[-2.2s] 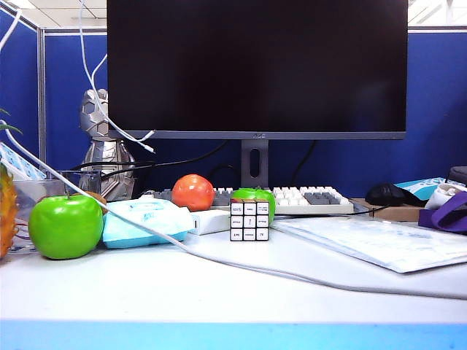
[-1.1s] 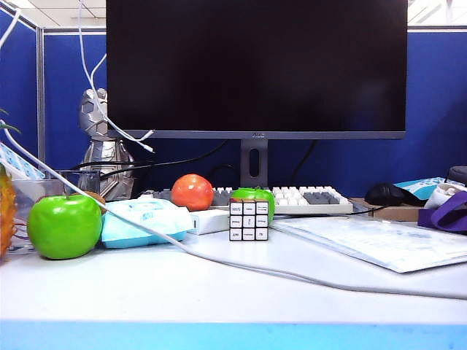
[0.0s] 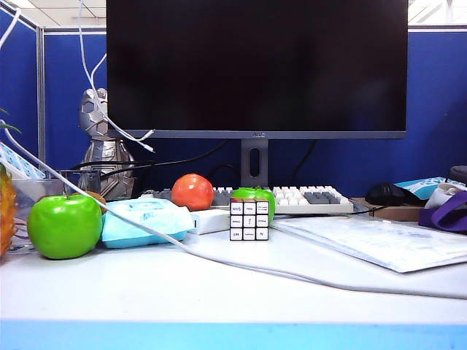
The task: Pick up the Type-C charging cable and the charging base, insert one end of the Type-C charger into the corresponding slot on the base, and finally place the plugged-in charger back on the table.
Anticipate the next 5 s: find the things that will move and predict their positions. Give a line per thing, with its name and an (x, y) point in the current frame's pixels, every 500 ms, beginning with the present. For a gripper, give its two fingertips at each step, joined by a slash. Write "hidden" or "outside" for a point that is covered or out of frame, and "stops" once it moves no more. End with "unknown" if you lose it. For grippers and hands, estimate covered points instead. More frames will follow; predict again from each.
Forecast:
white USB charging base: (207, 221) (207, 221) (207, 221) (207, 221) (207, 221) (209, 222) (211, 222) (186, 174) (186, 180) (199, 203) (210, 209)
orange fruit: (193, 193) (193, 193) (193, 193) (193, 193) (191, 194) (198, 196) (210, 198) stops
robot's left gripper: (27, 4)/(28, 4) (131, 11)/(132, 11) (189, 102)/(189, 102) (225, 177)/(230, 178) (213, 191)/(242, 201) (210, 222)/(235, 232) (217, 217)/(231, 222) (209, 149)/(223, 151) (181, 174)/(193, 167) (217, 211)/(231, 209) (207, 212)/(231, 206)

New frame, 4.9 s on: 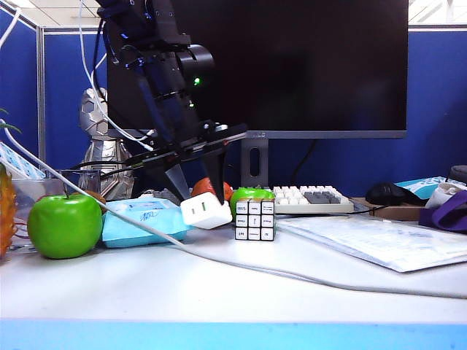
white USB charging base: (207, 211) (219, 204) (229, 234) (229, 236) (229, 236) (235, 235) (244, 224) (241, 224) (226, 224) (233, 175) (256, 137)
Rubik's cube: (255, 219) (260, 219) (261, 219) (261, 219) (261, 219) (265, 219) (272, 219) (268, 218) stops
robot's left gripper: (205, 213)/(229, 208) (217, 209)/(243, 198) (232, 203)/(262, 192) (236, 200)/(231, 215) (245, 221)/(233, 242) (252, 222)/(242, 246) (239, 226)/(269, 225) (233, 231)/(273, 218) (219, 241)/(257, 232) (232, 191)/(257, 189) (266, 156)/(282, 152)
robot's right gripper: outside outside outside outside outside outside outside outside outside outside outside/(350, 11)

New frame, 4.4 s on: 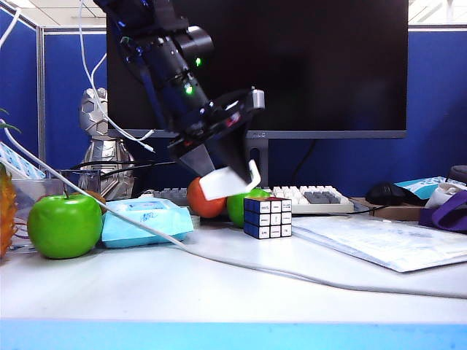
white USB charging base: (230, 181) (253, 143) (276, 104) (298, 68) (297, 70) (300, 67) (302, 63) (310, 54) (308, 64) (320, 84) (312, 142)
robot's left gripper: (231, 189)/(260, 185) (264, 166)/(280, 163) (288, 100)/(304, 90) (306, 78)/(322, 68) (305, 80)/(321, 70) (306, 80)/(322, 72) (308, 69)/(326, 64) (316, 62)/(332, 52) (315, 60)/(330, 51) (287, 62)/(299, 69) (275, 63)/(288, 75)
robot's right gripper: outside outside/(347, 2) (299, 10)/(323, 48) (285, 18)/(306, 58) (282, 31)/(297, 62) (278, 27)/(298, 67) (278, 40)/(307, 89) (280, 42)/(302, 82) (287, 59)/(299, 79) (309, 68)/(322, 87) (285, 142)/(299, 160)

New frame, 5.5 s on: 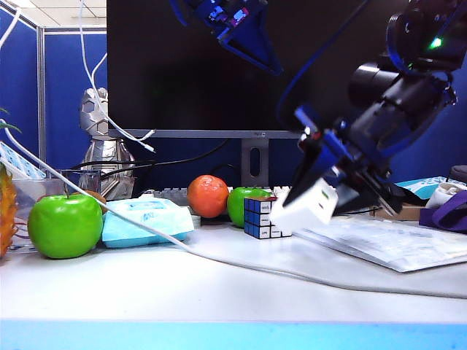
white USB charging base: (304, 207) (297, 233) (295, 244) (295, 244) (294, 244) (292, 244) (274, 243) (269, 242) (269, 242) (275, 240) (299, 112)
robot's left gripper: (275, 63)/(288, 75) (275, 63)/(289, 74) (281, 74)/(288, 80) (290, 131)/(289, 133) (309, 207)/(306, 217) (320, 233)/(318, 246) (309, 239)/(307, 252) (274, 253)/(279, 264) (287, 254)/(289, 268) (291, 256)/(293, 263) (323, 135)/(326, 135)
robot's right gripper: (279, 204)/(295, 221) (276, 206)/(304, 231) (278, 173)/(306, 196) (339, 119)/(371, 134) (352, 49)/(383, 67) (348, 46)/(378, 65) (348, 46)/(378, 65) (348, 46)/(378, 65) (348, 47)/(379, 66) (347, 47)/(376, 66) (336, 13)/(362, 39)

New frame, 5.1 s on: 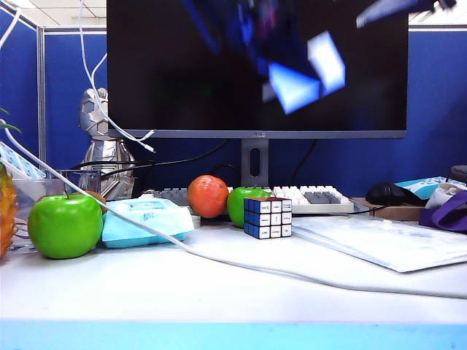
white USB charging base: (306, 73) (291, 5) (279, 1) hidden hidden hidden hidden hidden hidden hidden hidden
robot's left gripper: (327, 98)/(331, 98) outside outside outside outside outside stops
robot's right gripper: outside/(358, 24) outside outside outside outside outside outside outside (165, 34)/(189, 52) (142, 103)/(168, 116) (138, 100)/(164, 115)

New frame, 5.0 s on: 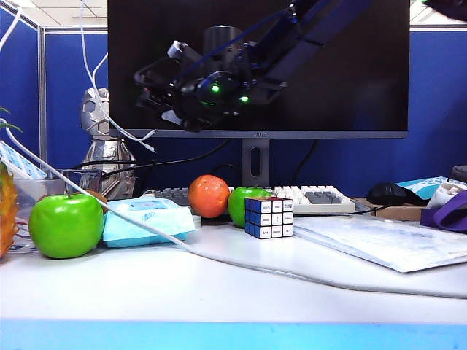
white Type-C cable: (97, 91) (97, 91) (97, 91) (97, 92) (94, 90) (89, 87) (89, 83) (108, 51) (188, 25) (355, 94) (325, 182)
robot's right gripper: (138, 100)/(163, 115) (139, 121)/(164, 134) (150, 127)/(153, 129) (143, 119)/(162, 129) (139, 118)/(159, 129) (143, 123)/(145, 124) (145, 106)/(147, 107) (169, 46)/(170, 46) outside outside outside

